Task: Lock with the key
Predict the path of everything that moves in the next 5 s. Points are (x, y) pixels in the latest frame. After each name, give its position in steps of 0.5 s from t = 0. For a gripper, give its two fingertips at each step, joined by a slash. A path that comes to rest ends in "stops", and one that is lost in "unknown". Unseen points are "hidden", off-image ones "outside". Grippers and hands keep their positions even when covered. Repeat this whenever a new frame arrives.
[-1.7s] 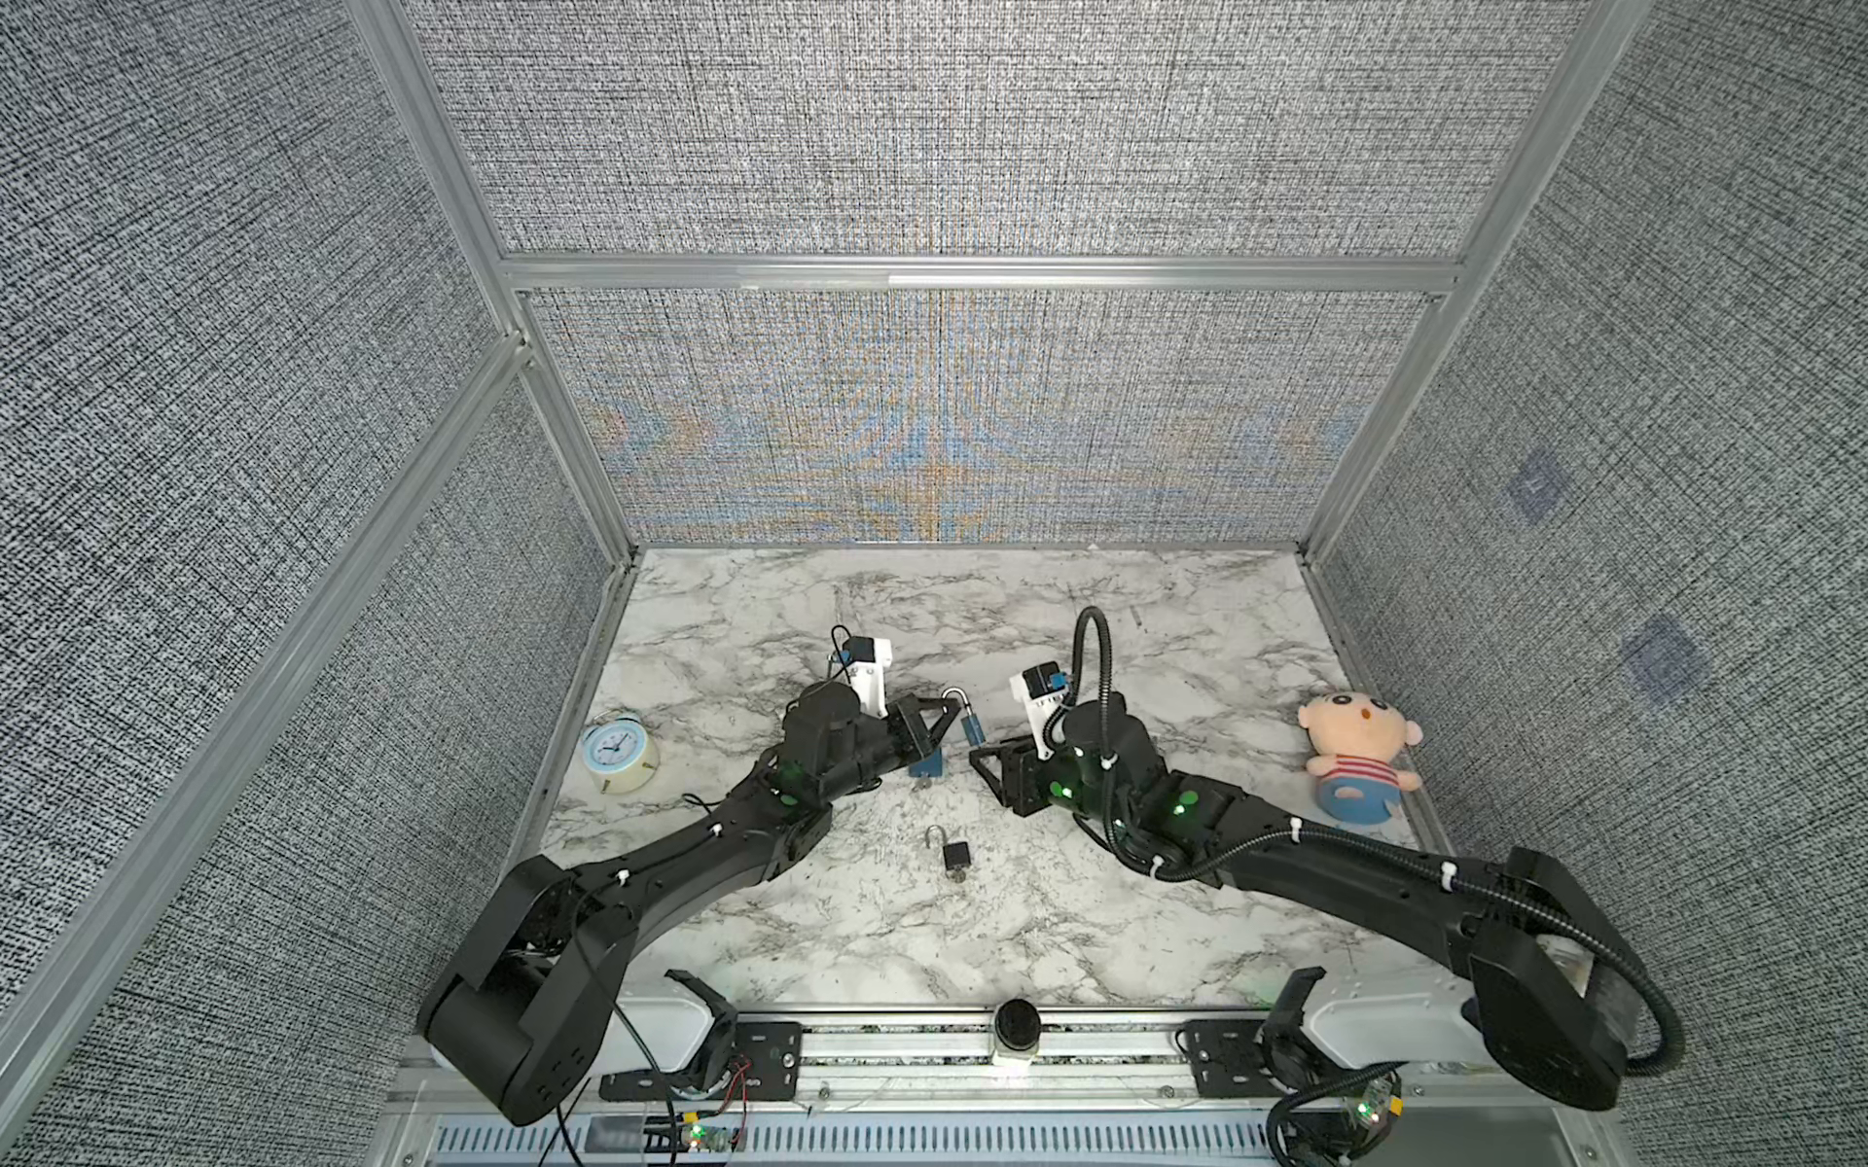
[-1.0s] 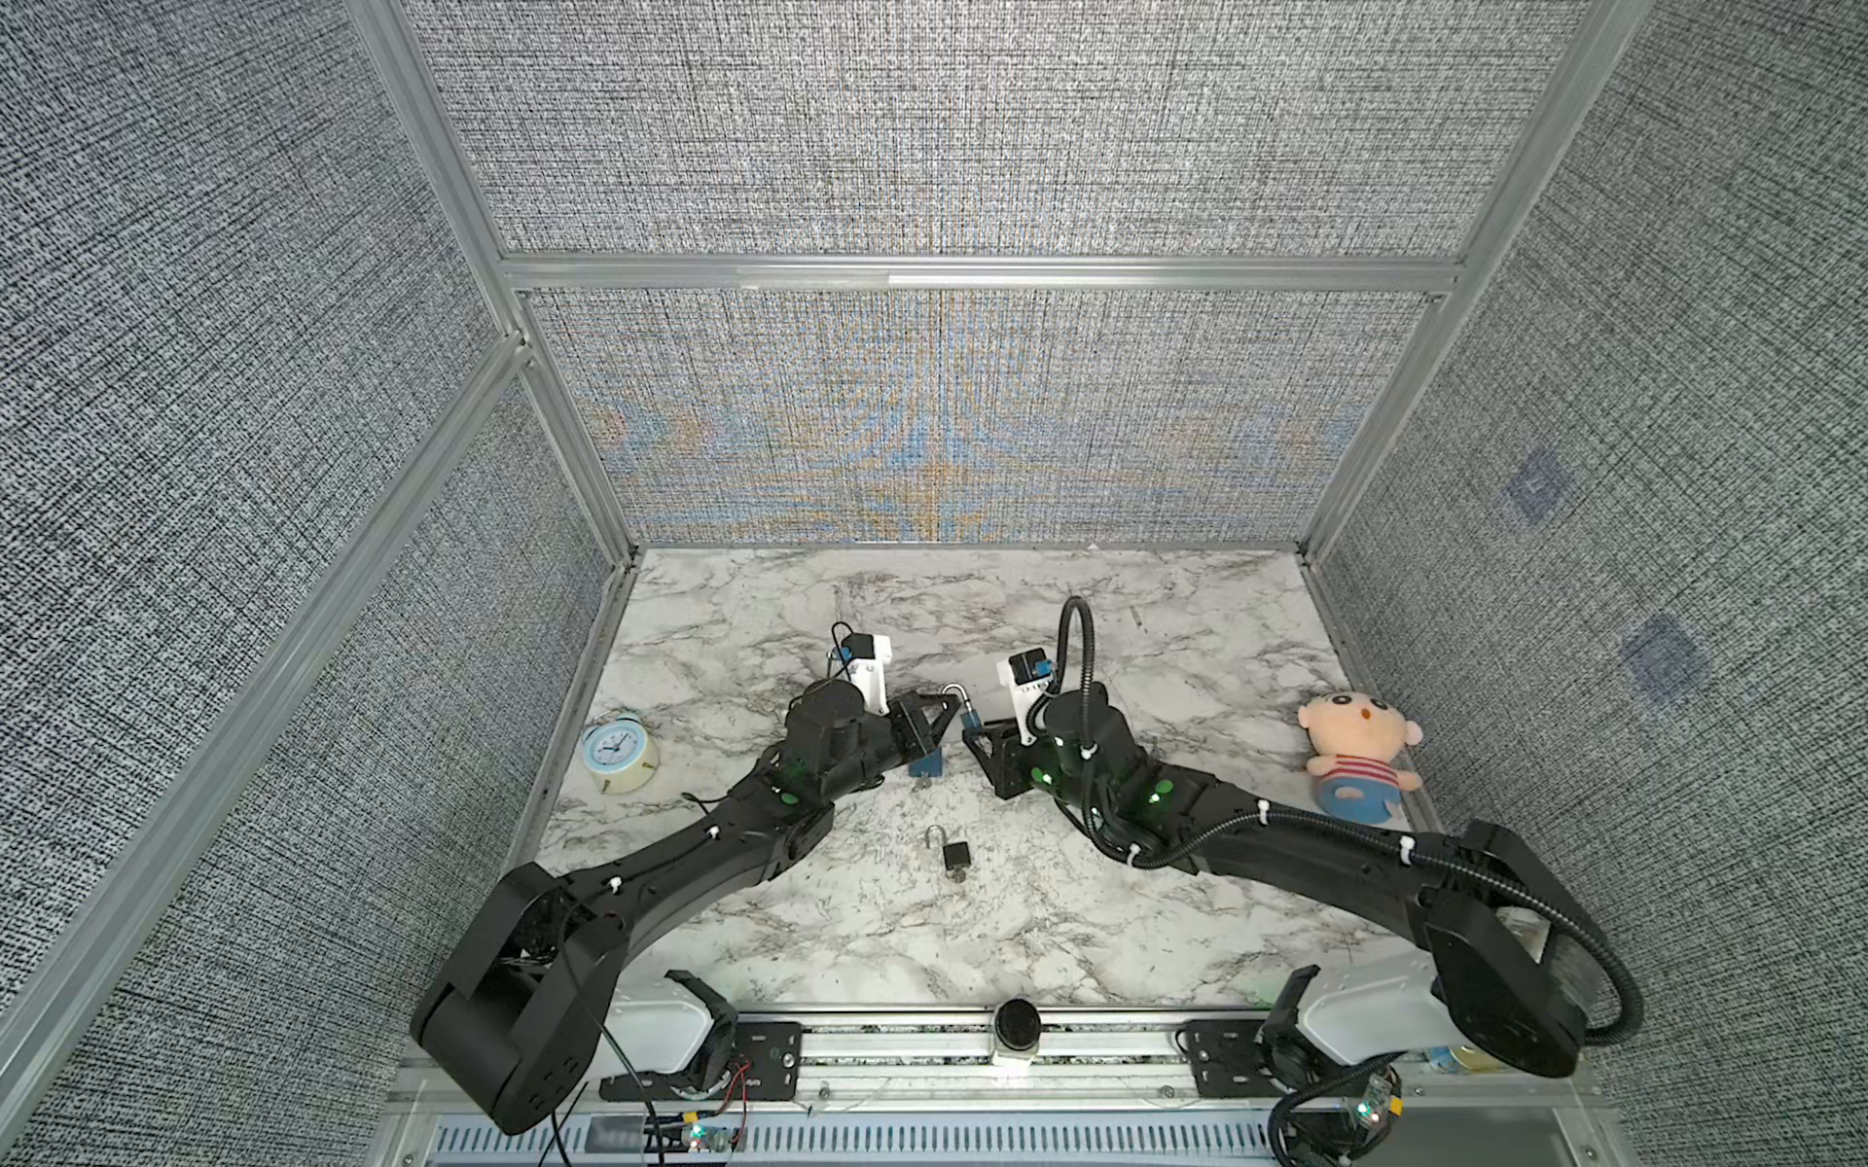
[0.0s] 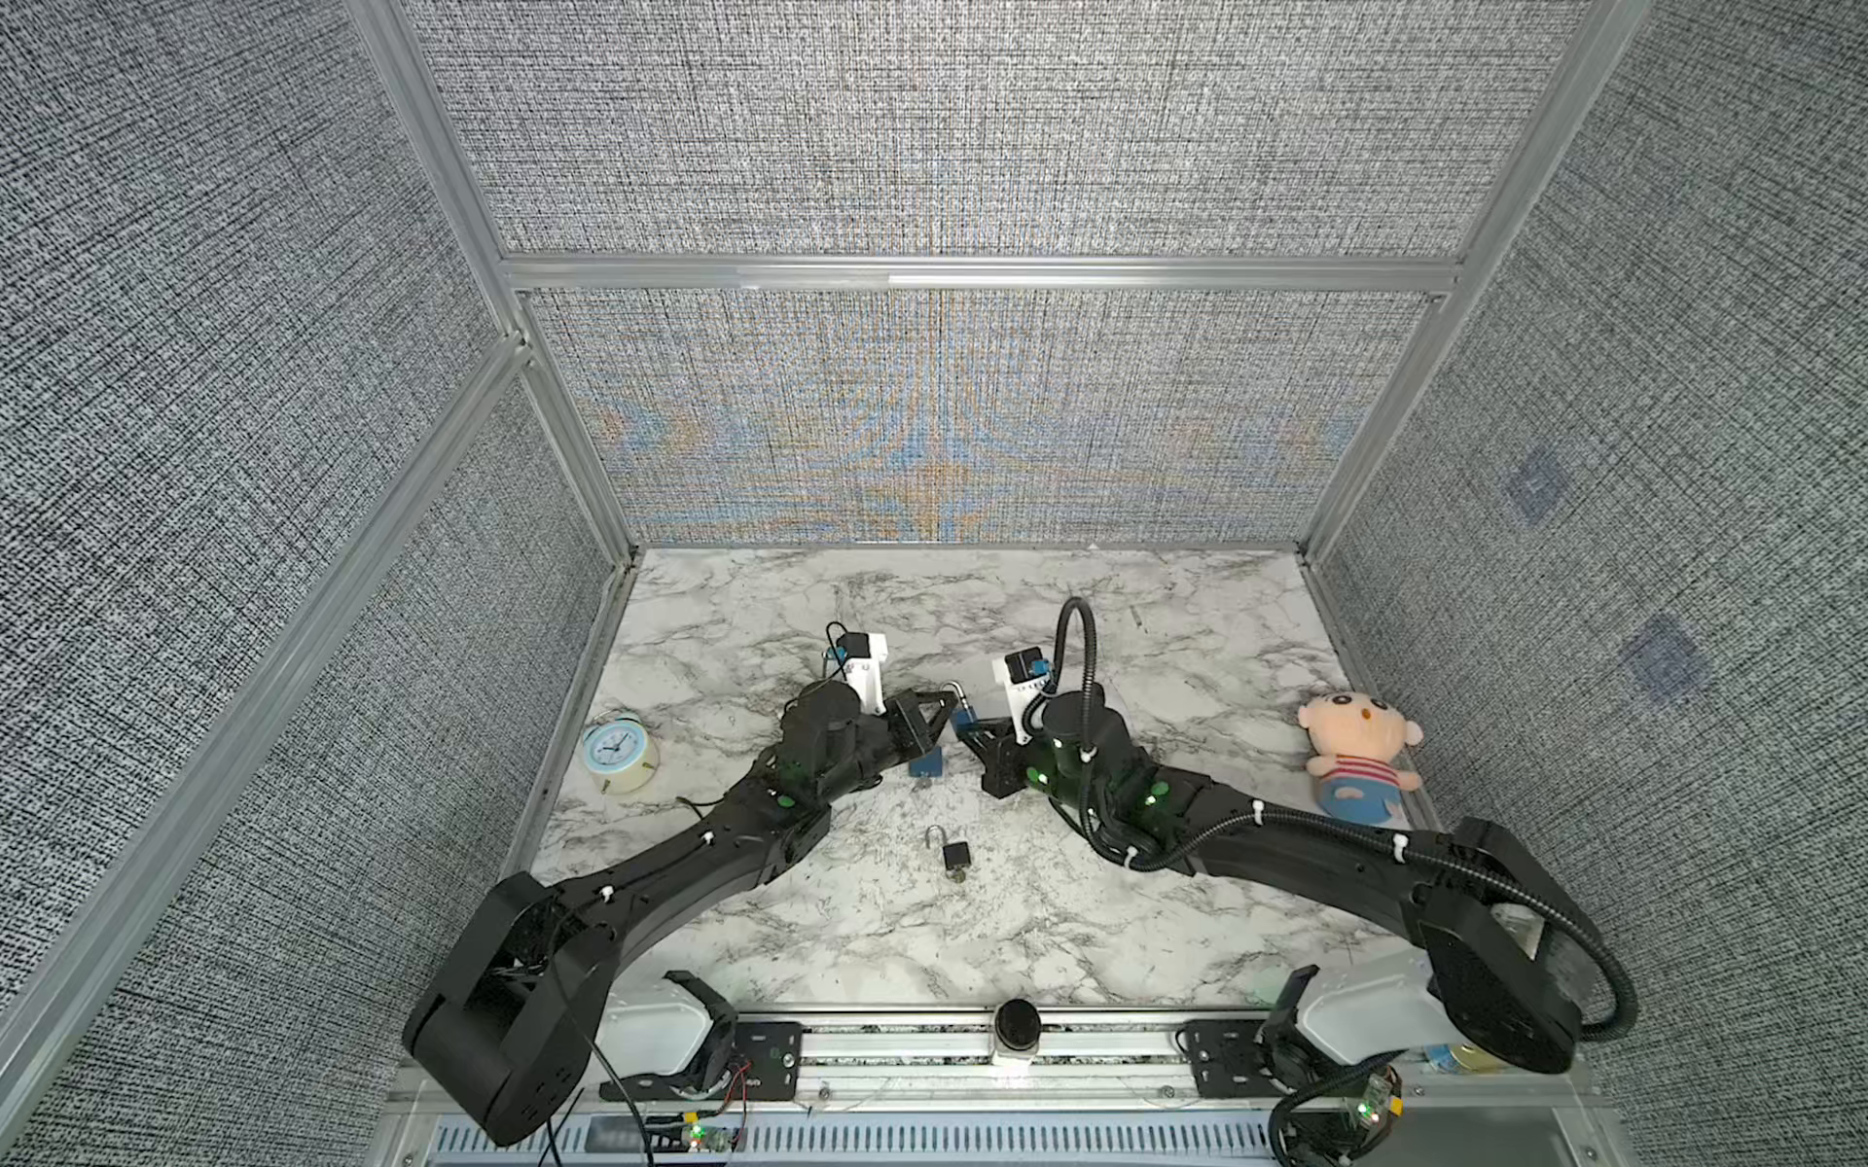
blue padlock: (963, 712) (989, 725) (1008, 746) (1004, 776) stops
robot's left gripper: (952, 699)/(954, 698) (925, 701)/(950, 692) (924, 698)/(954, 703) (966, 727)/(984, 739) (980, 744)/(992, 753) (972, 732)/(991, 744) (984, 736)/(994, 743) (981, 745)/(988, 750) stops
robot's right gripper: (969, 726)/(971, 725) (994, 720)/(998, 718) (1016, 762)/(1018, 760) (1016, 792)/(1017, 791) stops

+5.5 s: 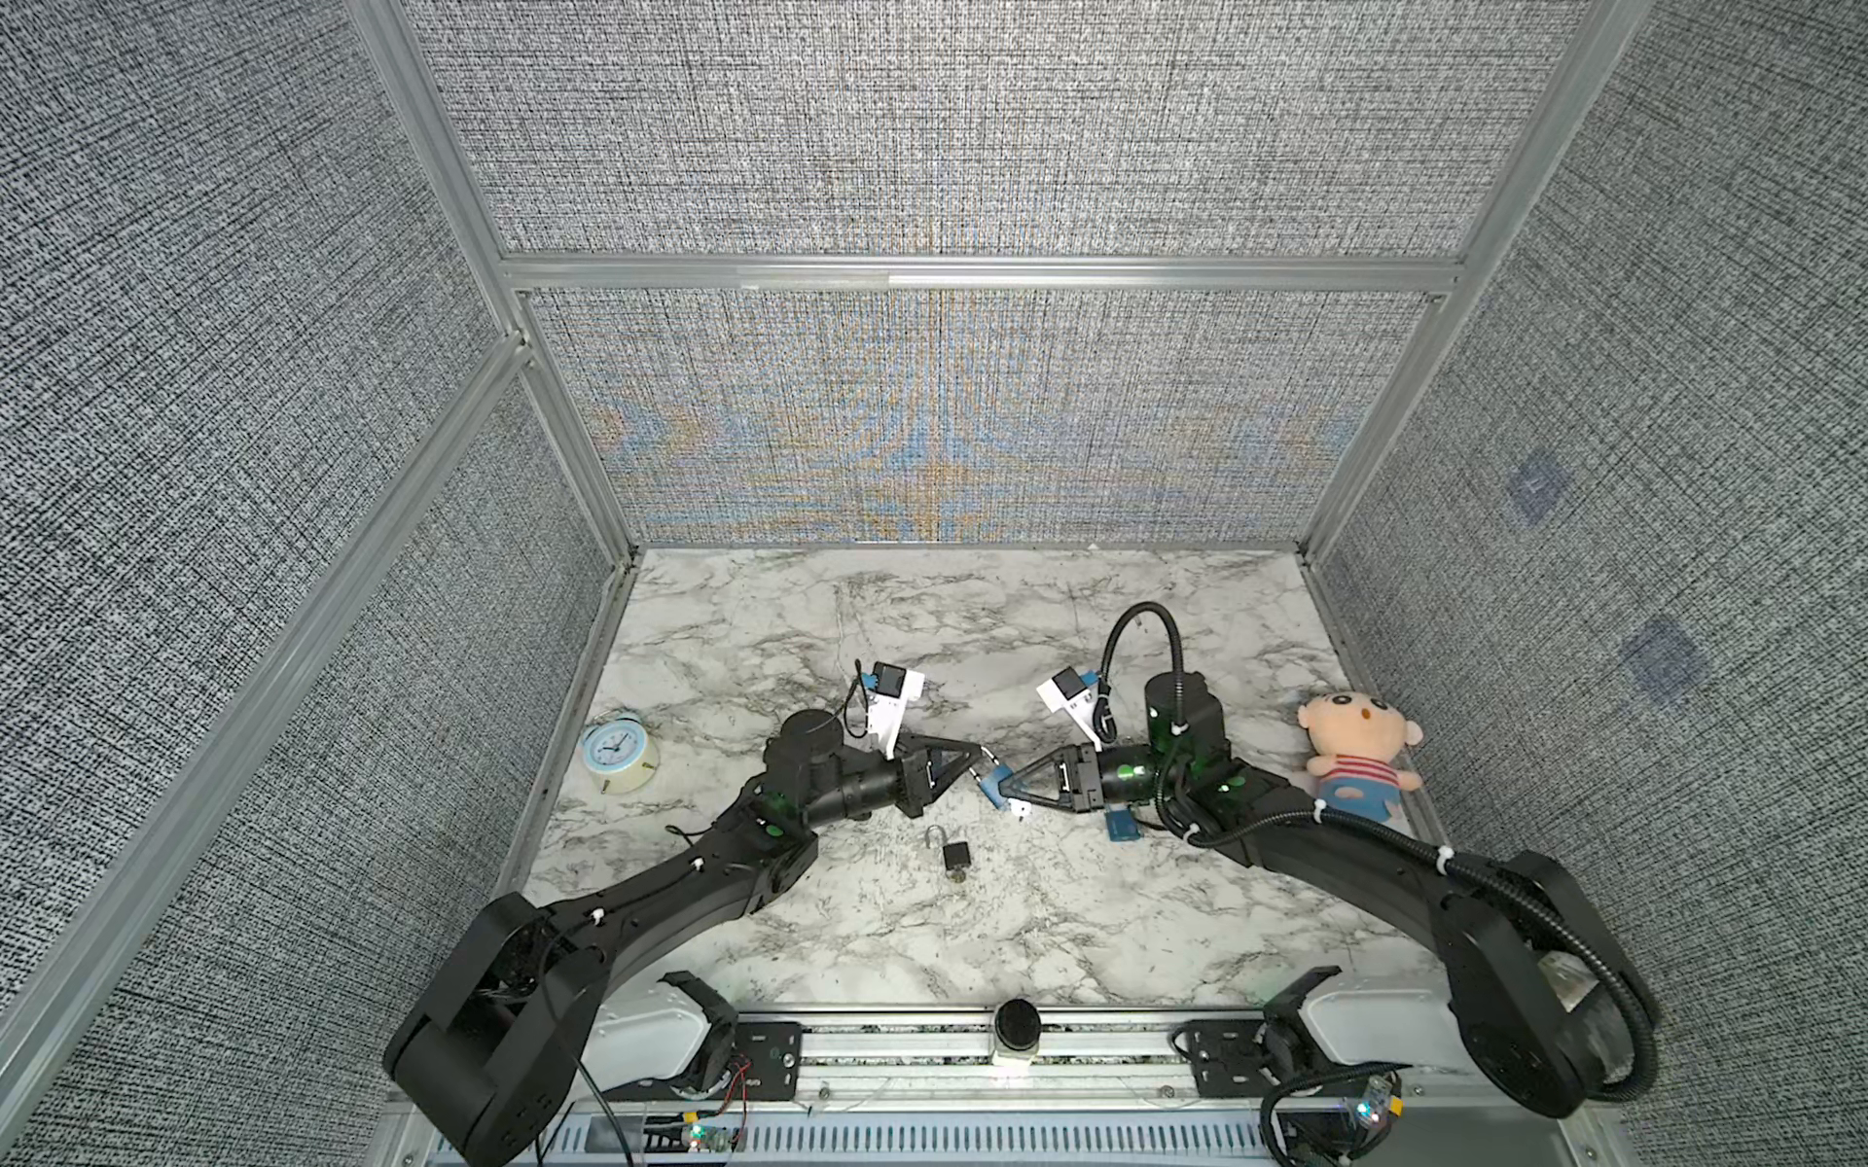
robot's left gripper: (980, 756)/(982, 757) (970, 753)/(973, 755) (975, 751)/(978, 752) (973, 748)/(976, 749) (974, 739)/(976, 740) (968, 734)/(970, 734) (959, 729)/(961, 729) stops
robot's right gripper: (1000, 785)/(1000, 785) (990, 778)/(990, 779) (988, 772)/(989, 772) (992, 772)/(994, 772) (1006, 768)/(1010, 766) (1001, 776)/(1004, 774) (997, 776)/(997, 776) (1001, 774)/(1001, 774) (1006, 781)/(1006, 781) (1012, 785)/(1012, 785) (1039, 771)/(1040, 771)

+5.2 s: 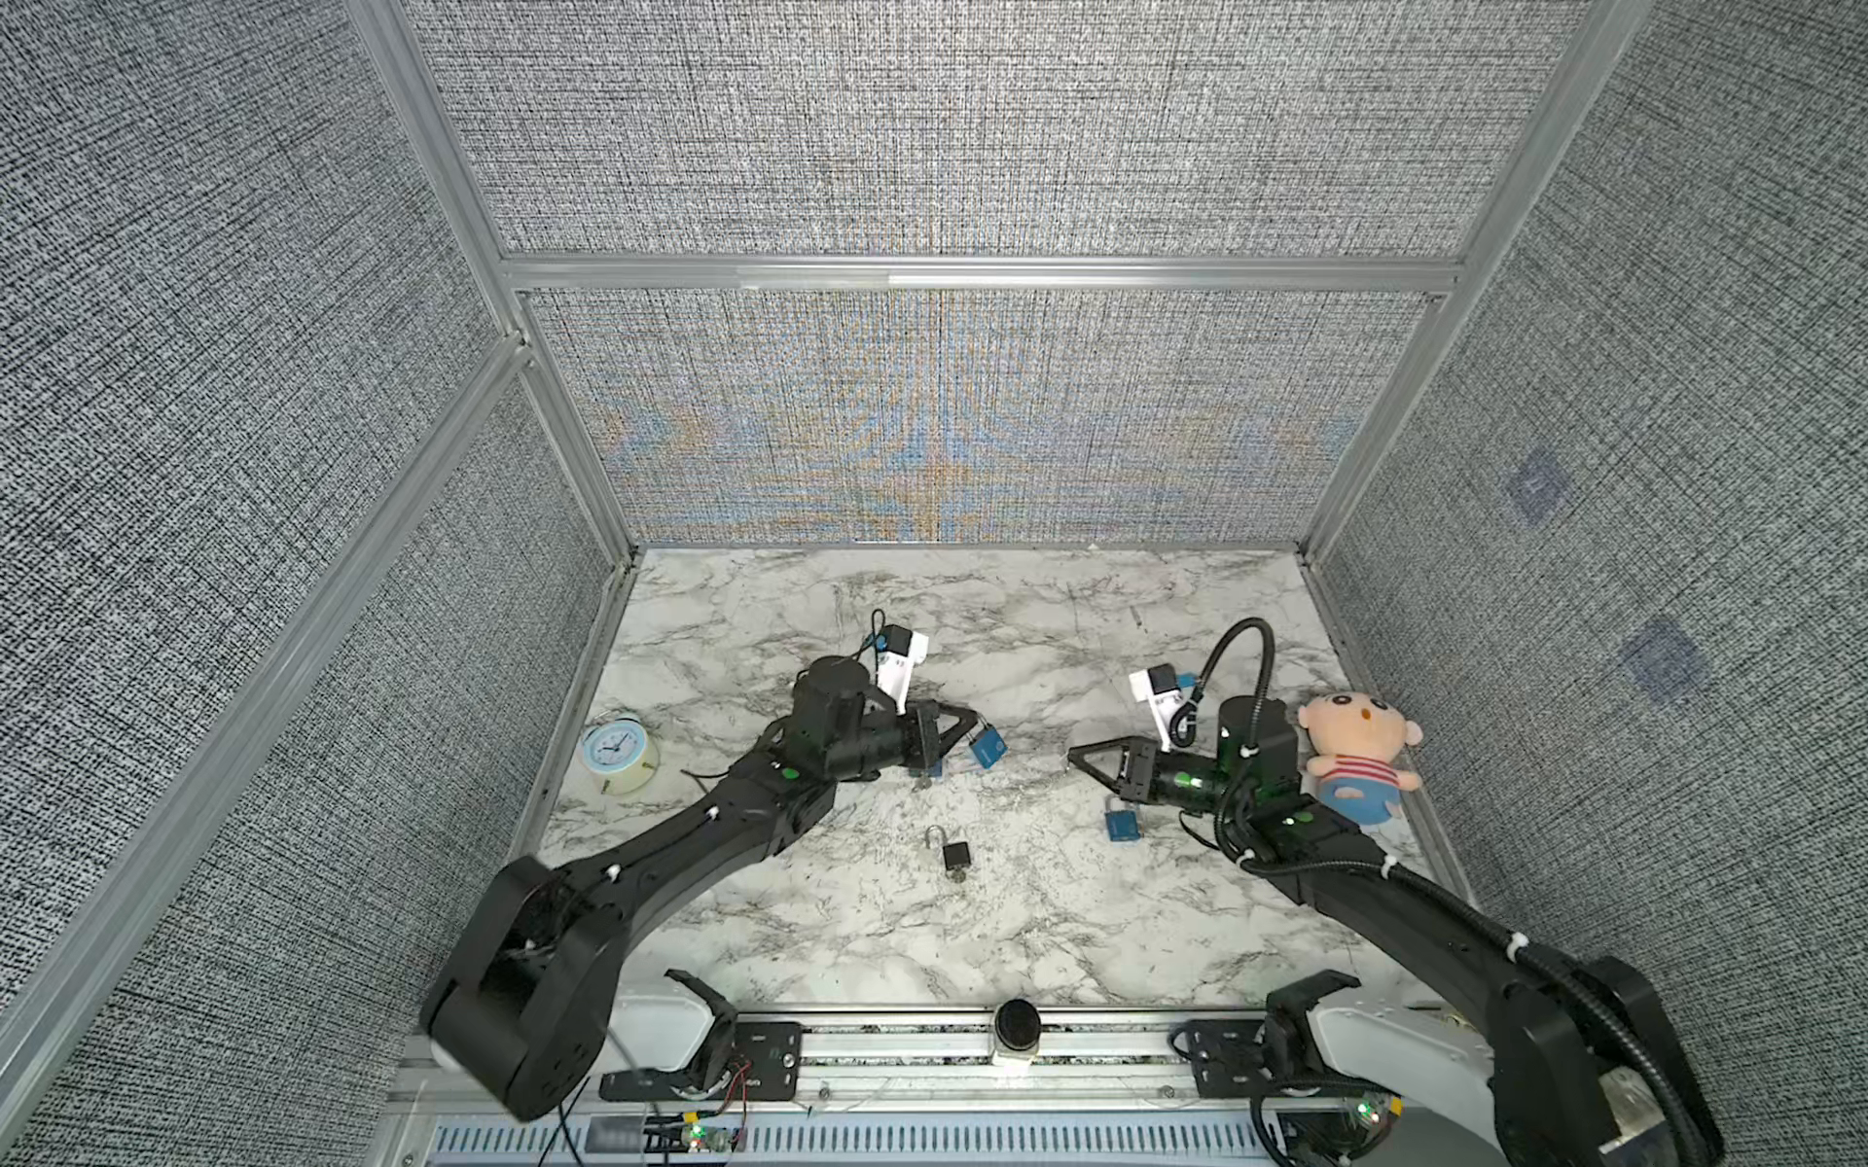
blue padlock: (986, 744) (1050, 747) (1077, 742) (1079, 750) (1076, 748) (1074, 747) (1074, 747) (1074, 747) hidden hidden hidden
robot's left gripper: (973, 717)/(975, 717) (1047, 718)/(1049, 718) (1078, 717)/(1080, 717) (1070, 724)/(1081, 723) (1036, 693)/(1050, 691) (992, 679)/(1008, 680) (966, 678)/(983, 678) (964, 681)/(981, 681) (927, 691)/(945, 689) (849, 715)/(870, 707) (836, 726)/(855, 717)
robot's right gripper: (1070, 754)/(1070, 754) (1134, 729)/(1135, 729) (1136, 725)/(1137, 725) (1132, 720)/(1132, 721) (1138, 717)/(1139, 718) (1117, 731)/(1118, 731) (1100, 732)/(1100, 732) (1101, 729)/(1111, 733) (1068, 732)/(1081, 735) (976, 735)/(1003, 734) (918, 747)/(950, 744)

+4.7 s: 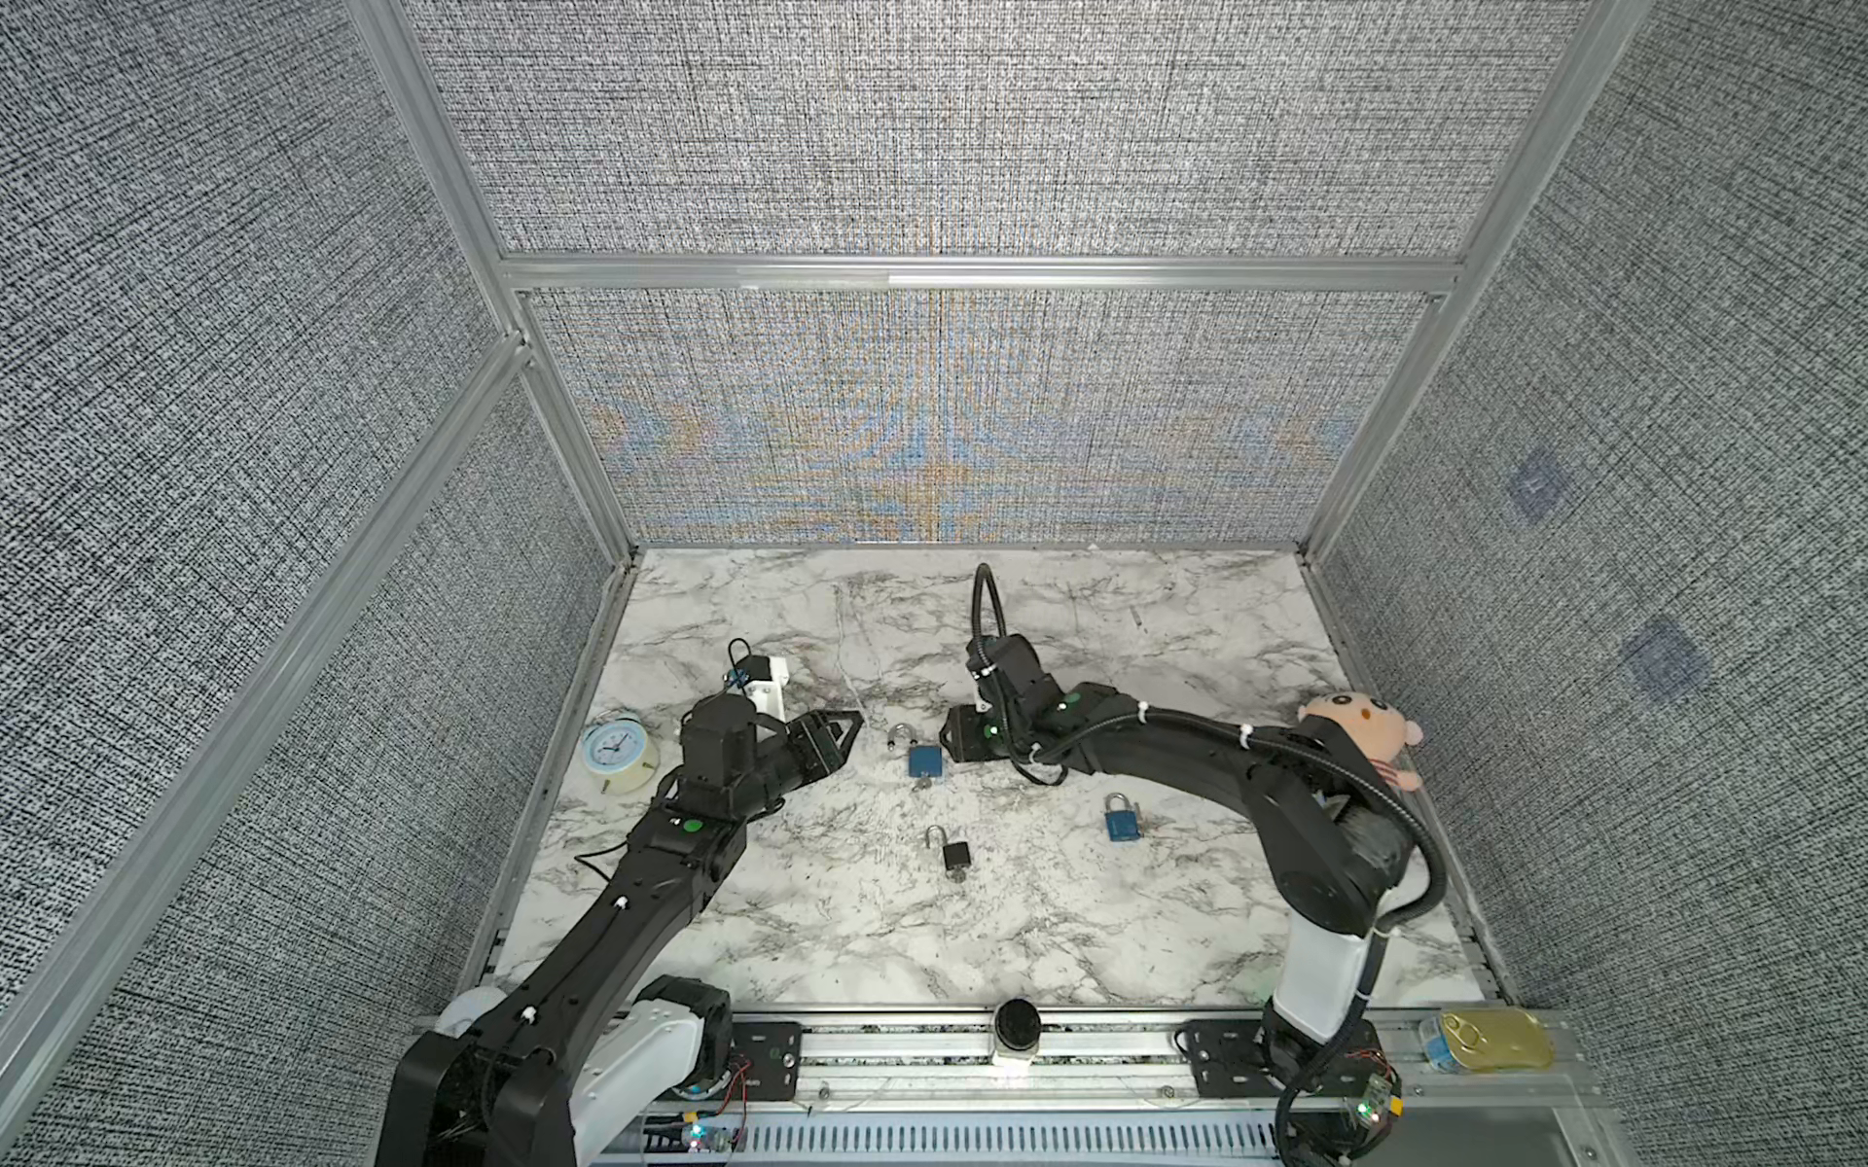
robot's left gripper: (840, 726)/(860, 717) (837, 732)/(856, 725) (837, 737)/(855, 730) (833, 732)/(852, 725) (829, 732)/(848, 725) (830, 737)/(849, 730) (844, 753)/(862, 746) (879, 767)/(897, 760) (910, 760)/(929, 752) (929, 753)/(946, 745) (938, 753)/(952, 746)
robot's right gripper: (942, 736)/(972, 734) (911, 749)/(944, 747) (917, 757)/(951, 754) (917, 756)/(951, 751) (922, 752)/(951, 748) (938, 761)/(966, 756) (946, 761)/(975, 756) (950, 766)/(978, 761) (948, 770)/(977, 764) stops

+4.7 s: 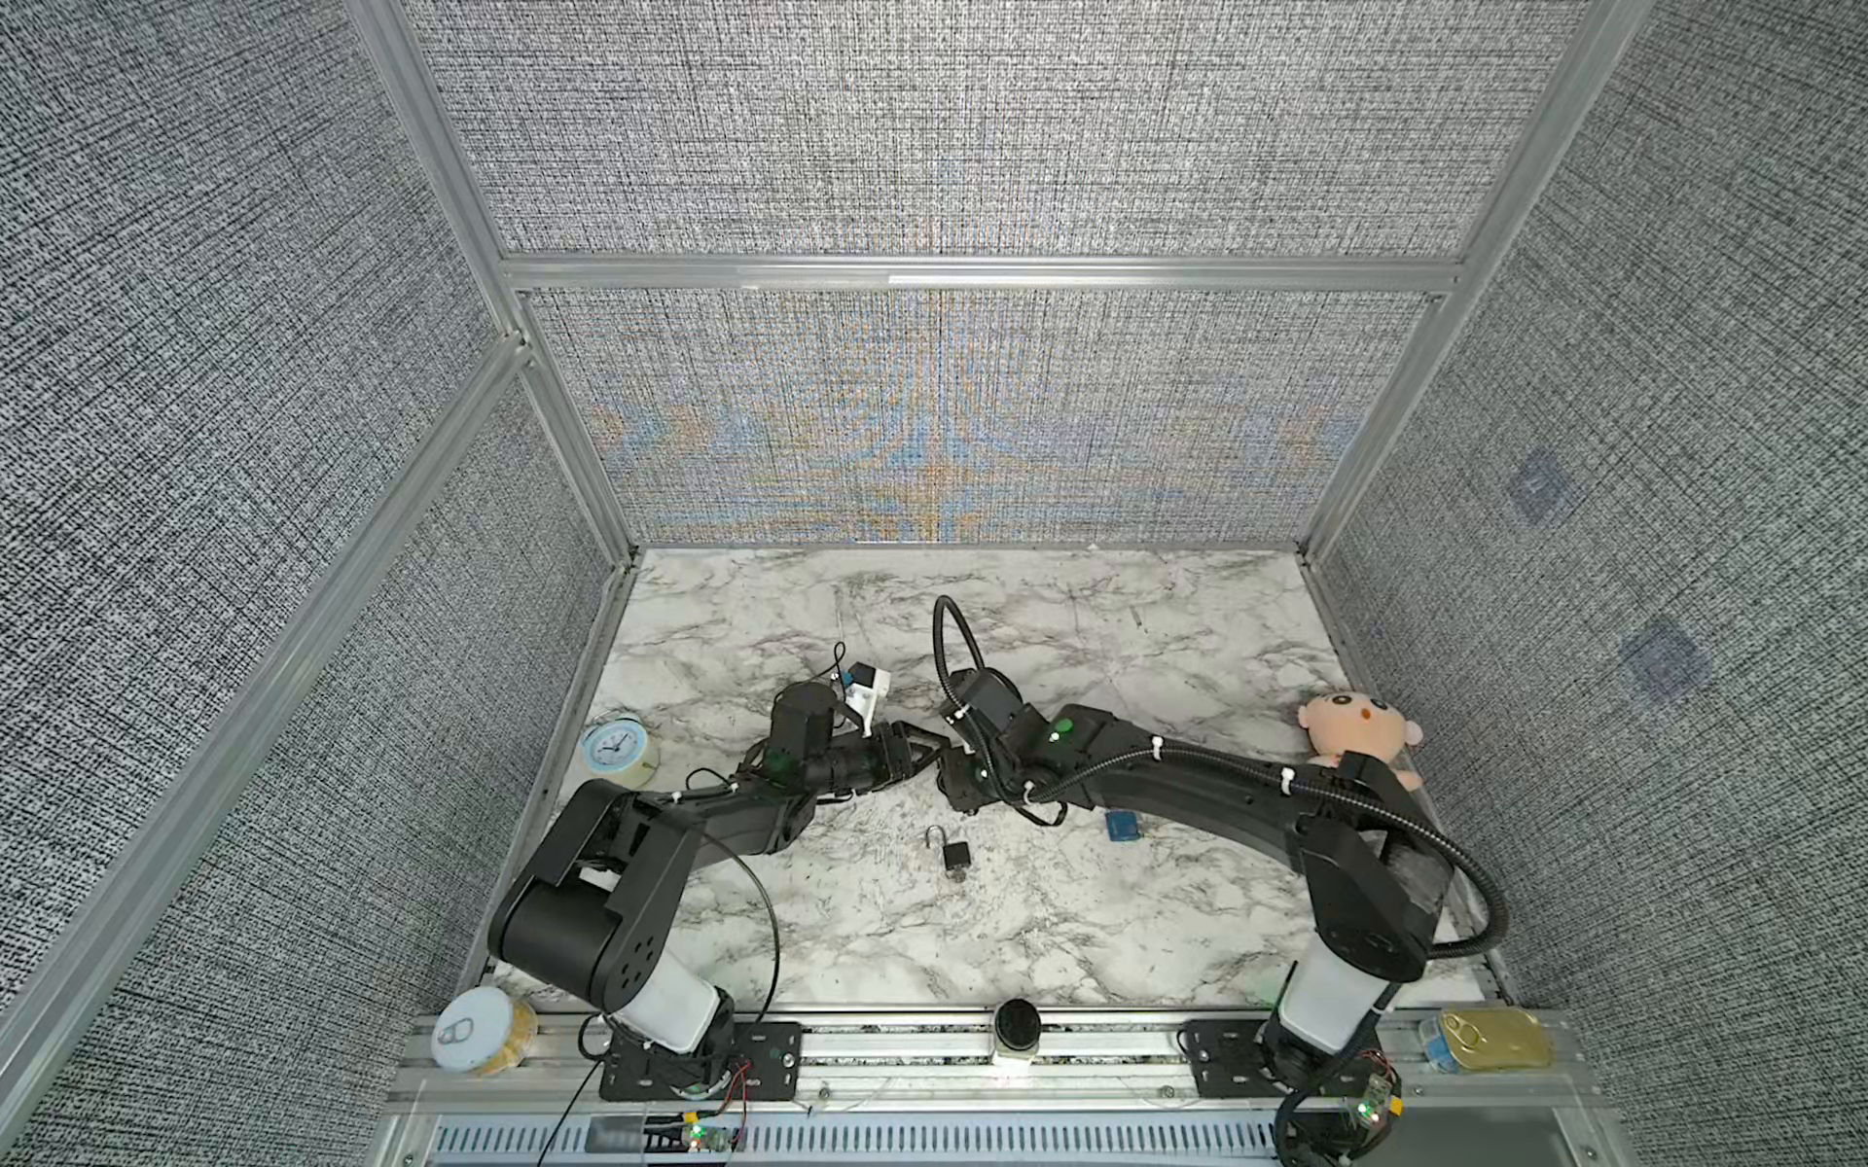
blue padlock: hidden hidden hidden (943, 776) (932, 760) (926, 753) (919, 747) (954, 732) (978, 764) (974, 774) (972, 782)
robot's left gripper: (934, 753)/(949, 745) (941, 753)/(952, 747) (952, 750)/(955, 749) (948, 737)/(950, 736) (938, 712)/(940, 711) (931, 705)/(933, 704) (927, 704)/(929, 703) (909, 691)/(926, 683) (899, 700)/(919, 699) (933, 711)/(948, 718) (949, 723)/(957, 732)
robot's right gripper: (943, 781)/(972, 773) (937, 781)/(965, 773) (937, 784)/(965, 775) (951, 779)/(986, 770) (927, 783)/(960, 768) (918, 756)/(939, 746) (921, 751)/(925, 749) (951, 739)/(957, 736) (976, 768)/(981, 765) stops

